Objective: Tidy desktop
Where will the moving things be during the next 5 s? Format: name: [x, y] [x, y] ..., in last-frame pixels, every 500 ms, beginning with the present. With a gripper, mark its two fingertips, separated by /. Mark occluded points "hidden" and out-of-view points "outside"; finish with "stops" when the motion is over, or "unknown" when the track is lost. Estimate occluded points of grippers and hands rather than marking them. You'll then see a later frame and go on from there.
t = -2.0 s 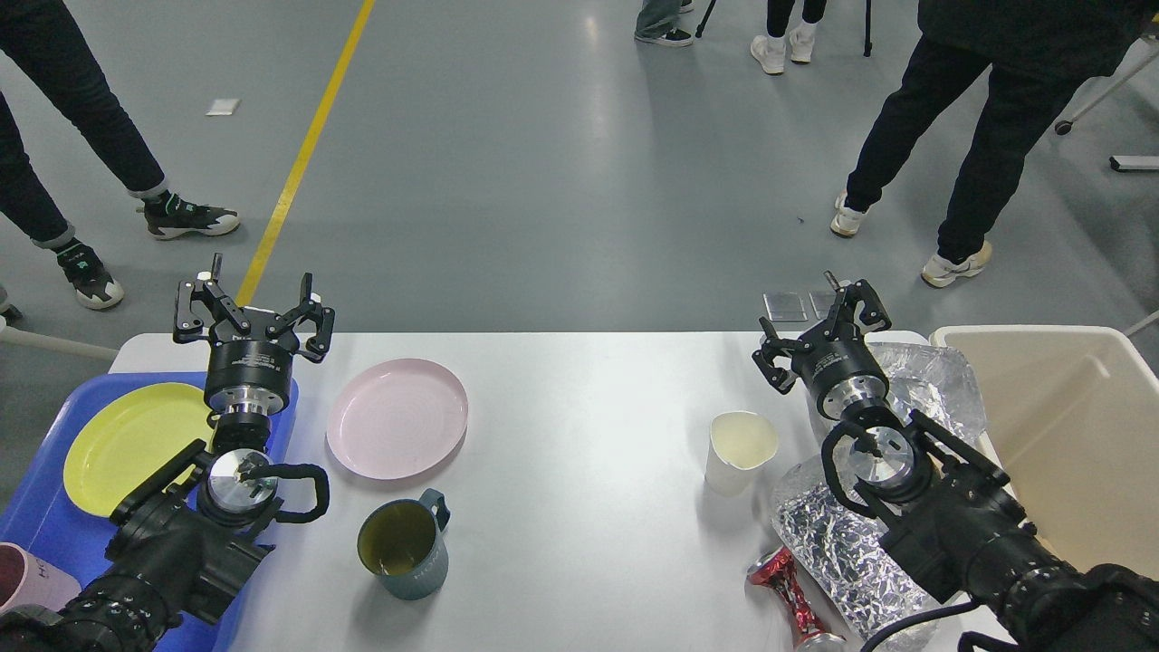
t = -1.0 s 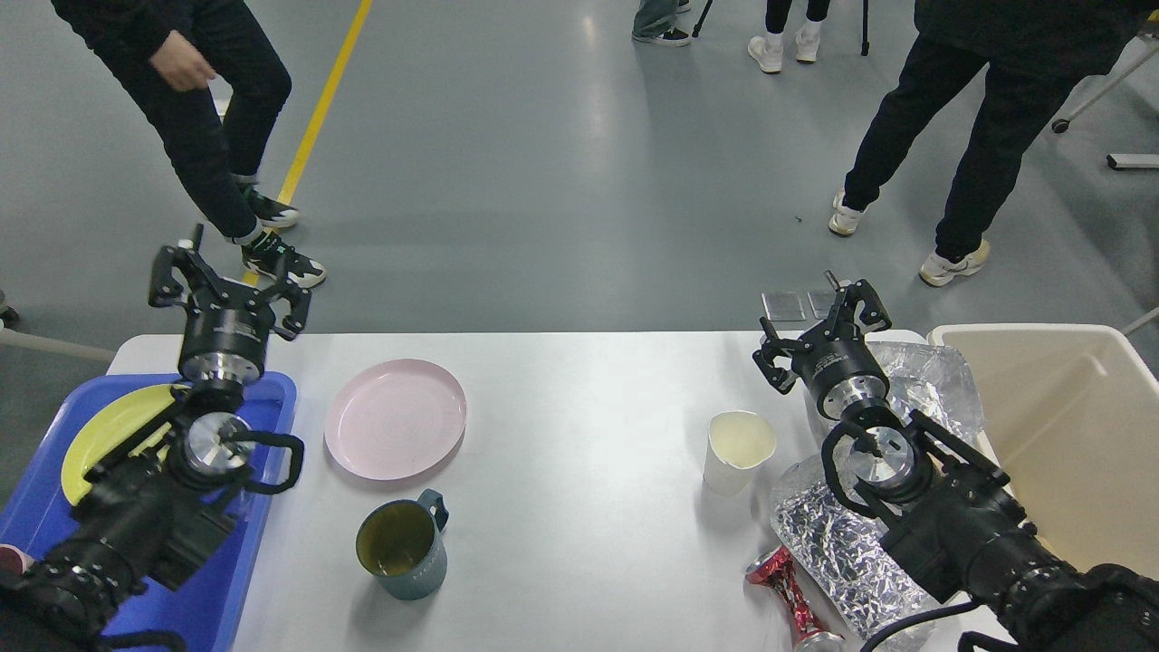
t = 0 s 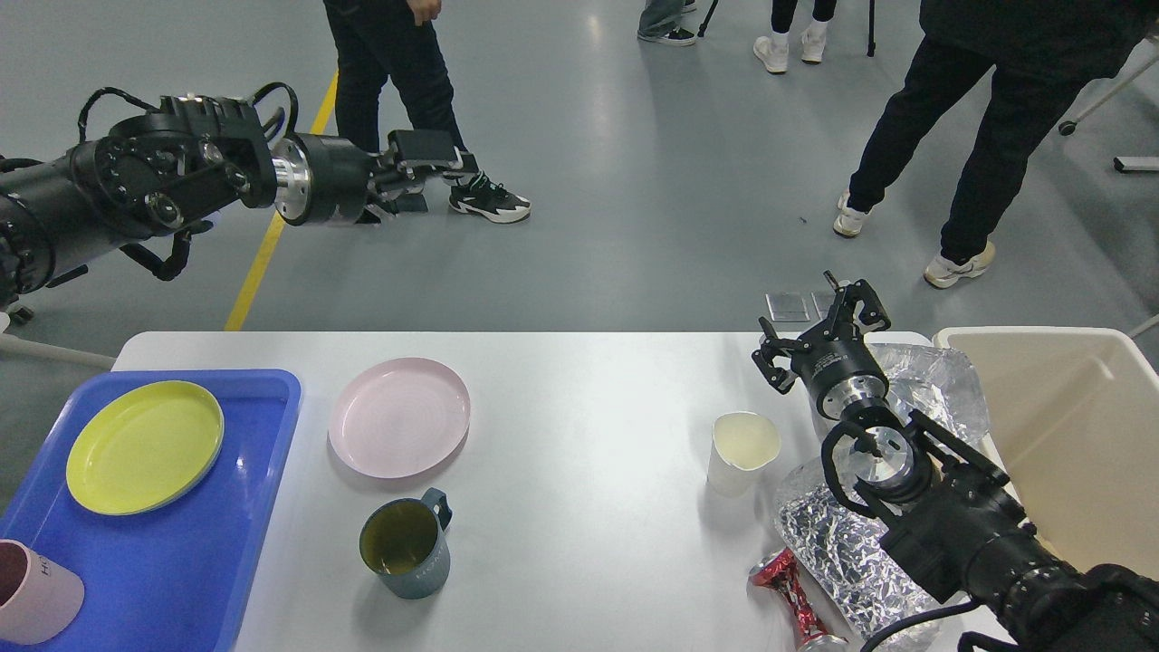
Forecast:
robot's left gripper: [459, 132]/[411, 168] [547, 242]/[487, 274] [544, 304]/[477, 316] [545, 304]/[478, 316] [548, 328]/[481, 340] [542, 347]/[476, 360] [549, 345]/[483, 359] [425, 520]/[348, 523] [384, 540]/[309, 531] [388, 547]/[318, 537] [406, 530]/[341, 529]

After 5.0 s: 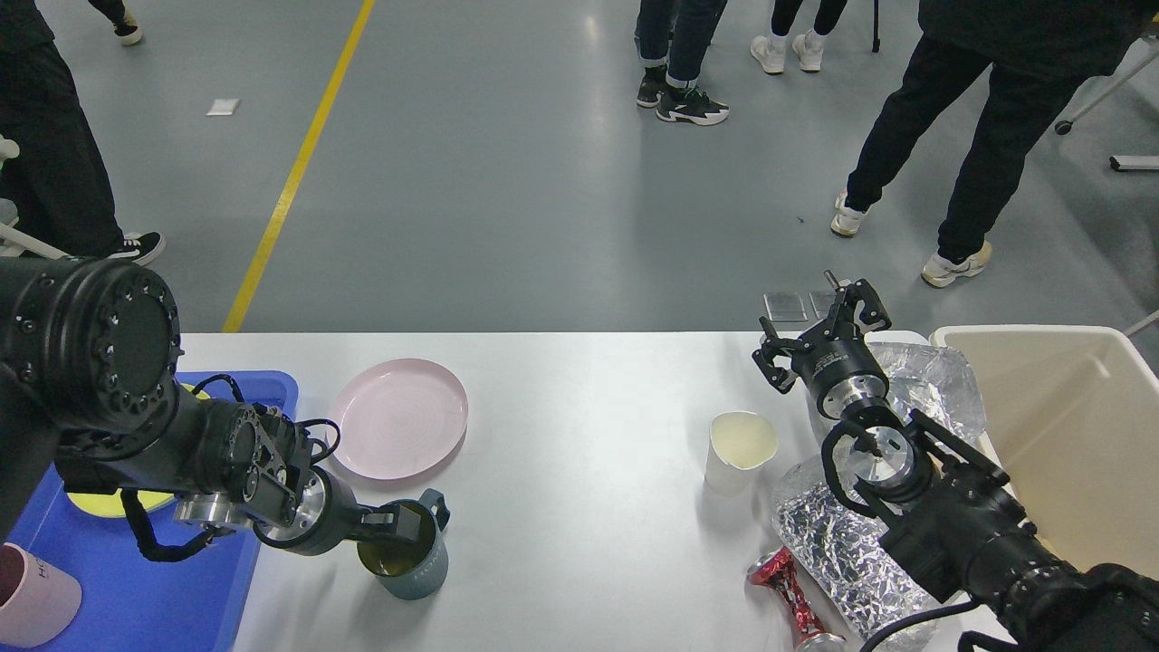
teal mug: [404, 547] [404, 547] [411, 545] [408, 543] [289, 324] [223, 452] [153, 580] [133, 588] [124, 596] stops
robot's left gripper: [407, 530]/[343, 529] [394, 548]/[373, 548] [388, 545]/[388, 545] [377, 539]/[377, 539] [272, 355]/[271, 356] [189, 498]/[188, 498] [125, 597]/[123, 597] [105, 595]/[96, 596] [131, 574]/[46, 583] [158, 474]/[68, 502] [297, 341]/[221, 390]

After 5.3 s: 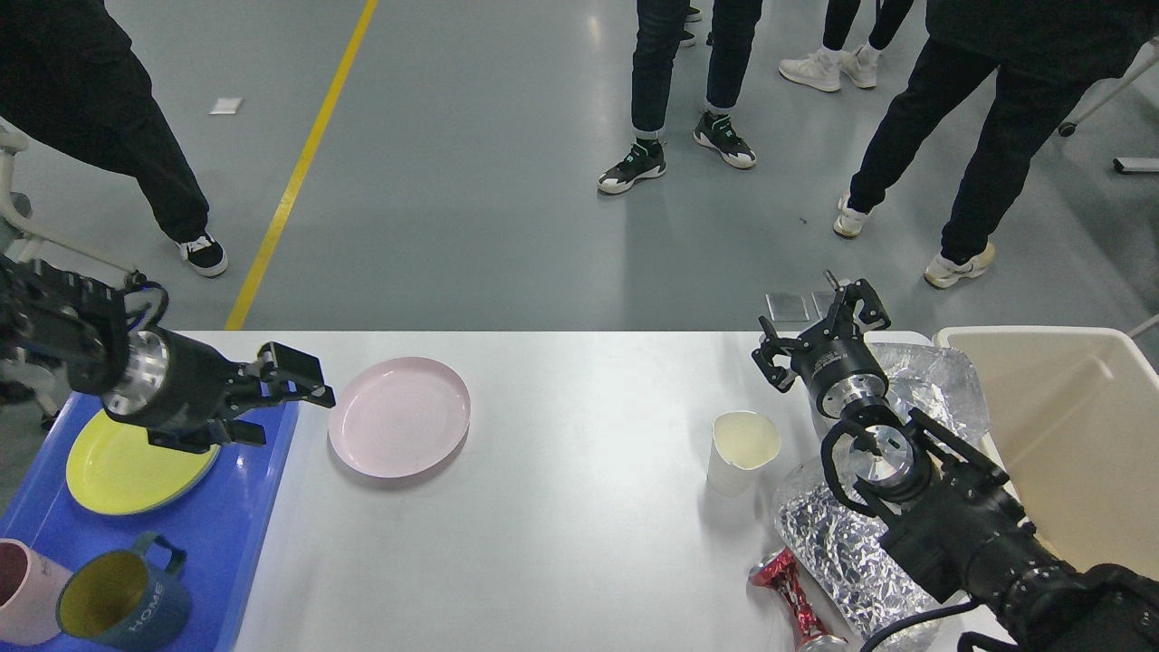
pink plate: [398, 418] [398, 418] [398, 418] [398, 418] [396, 420] [388, 425] [343, 405] [298, 385] [172, 418] [101, 416] [105, 417]
robot's left gripper: [338, 399]/[275, 432] [357, 413]/[306, 451] [344, 425]/[300, 469] [340, 436]/[308, 468] [336, 450]/[324, 463] [331, 461]/[331, 461] [370, 445]/[370, 445] [251, 358]/[251, 358] [73, 414]/[71, 415] [11, 439]/[10, 439] [9, 438]/[8, 439]

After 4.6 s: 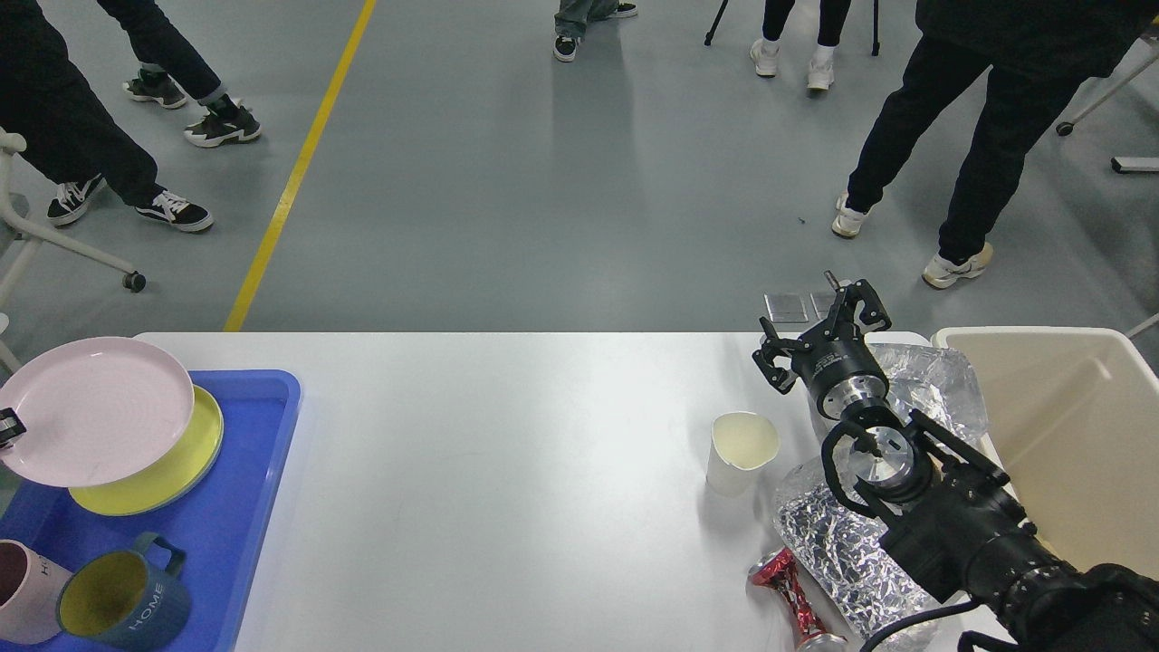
pink plate: [92, 411] [109, 418] [123, 434] [137, 445] stops
robot's left gripper: outside [21, 446]/[19, 447] [47, 437]/[3, 462] [89, 400]/[21, 448] [233, 274]/[212, 338] [190, 132]/[233, 208] [93, 129]/[188, 163] [250, 221]/[323, 255] [252, 234]/[329, 259] stops
robot's right gripper: [822, 272]/[764, 315] [822, 272]/[764, 315] [822, 272]/[764, 315] [822, 272]/[764, 315] [823, 272]/[764, 315] [822, 272]/[764, 315] [822, 272]/[764, 315] [823, 273]/[765, 315] [823, 273]/[765, 315] [823, 273]/[765, 315] [853, 129]/[792, 184]

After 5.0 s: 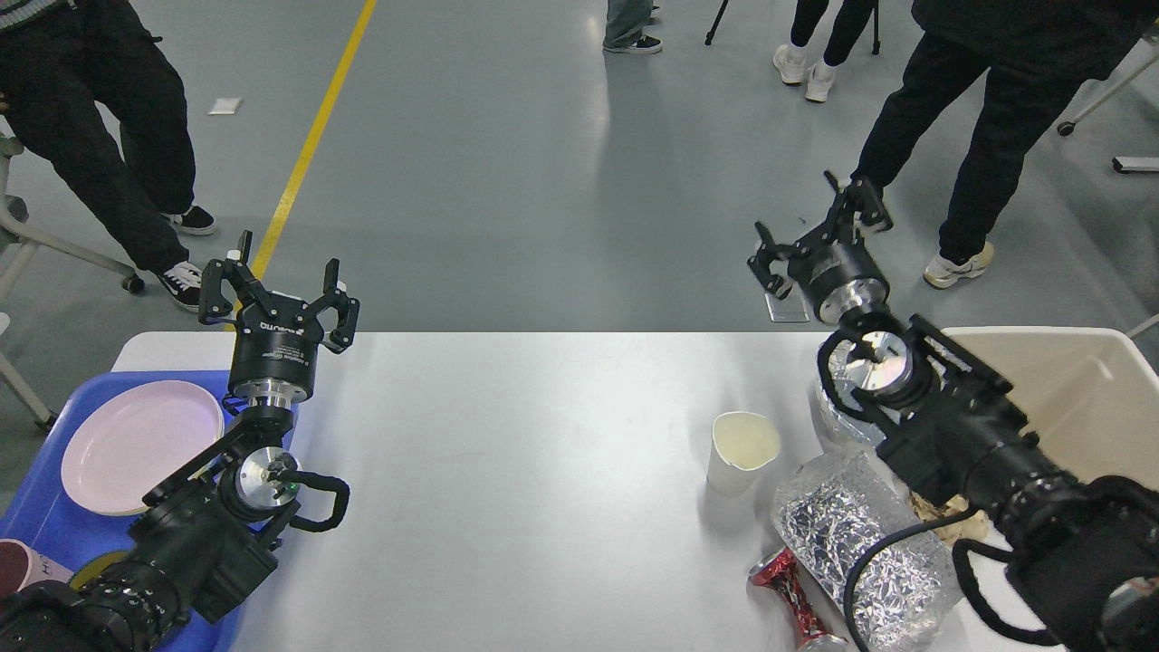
crinkled foil sheet: [869, 549] [869, 549] [869, 549] [869, 549] [869, 549] [869, 549] [869, 549] [873, 549] [917, 550] [1021, 493] [1129, 359]
crumpled brown paper: [954, 500] [961, 503] [954, 500] [954, 500] [954, 500] [954, 500] [954, 500] [954, 500] [966, 495] hidden [1030, 516]
robot's right gripper: [848, 133]/[786, 187] [805, 163]/[855, 203] [755, 373]/[827, 409] [778, 488]/[867, 510] [870, 538]/[957, 581] [895, 640]/outside [876, 642]/[876, 642] [924, 649]/[924, 649] [975, 641]/[975, 641] [1099, 578]/[1099, 578] outside

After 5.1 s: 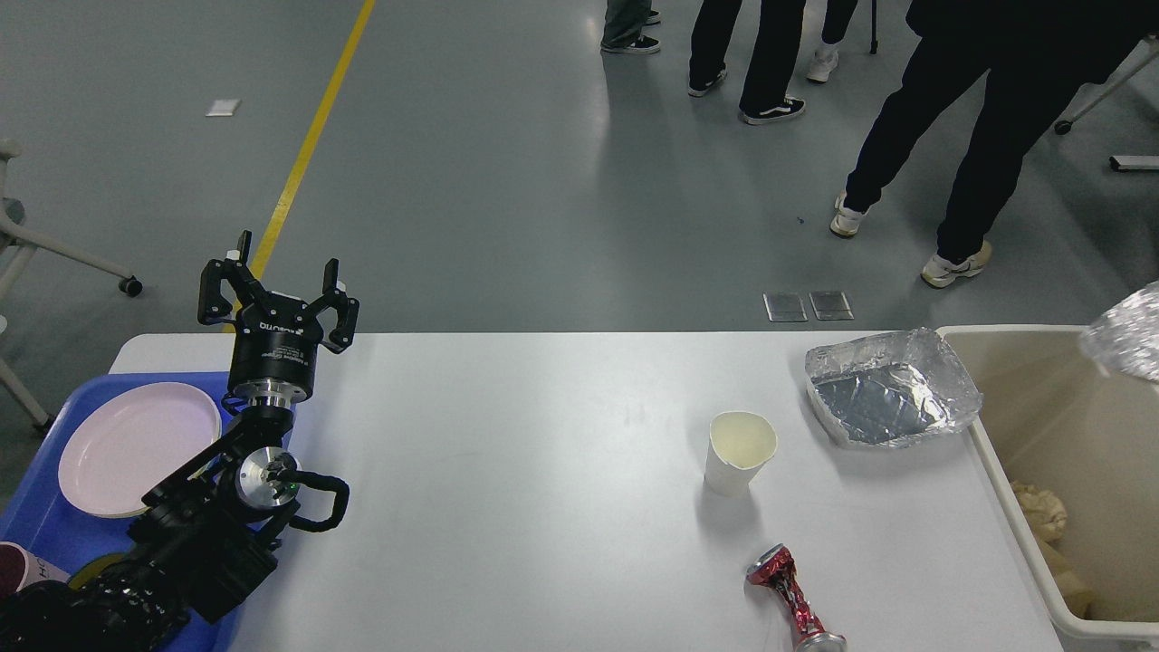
crinkled foil sheet: [1145, 337] [1113, 386] [1057, 485] [1027, 469] [1027, 469] [1027, 469] [1027, 469] [1027, 469] [1027, 469] hidden [1027, 469]
white paper cup: [739, 451] [739, 451] [739, 451] [739, 451] [739, 451] [739, 451] [739, 451] [739, 451] [739, 451] [753, 452] [777, 456]
robot's right gripper: outside outside outside outside [1119, 492]/outside [1052, 420]/[1109, 473] [957, 331]/[1028, 367] [785, 454]/[867, 462] [764, 435]/[829, 473] [795, 461]/[795, 461] [809, 456]/[809, 456]

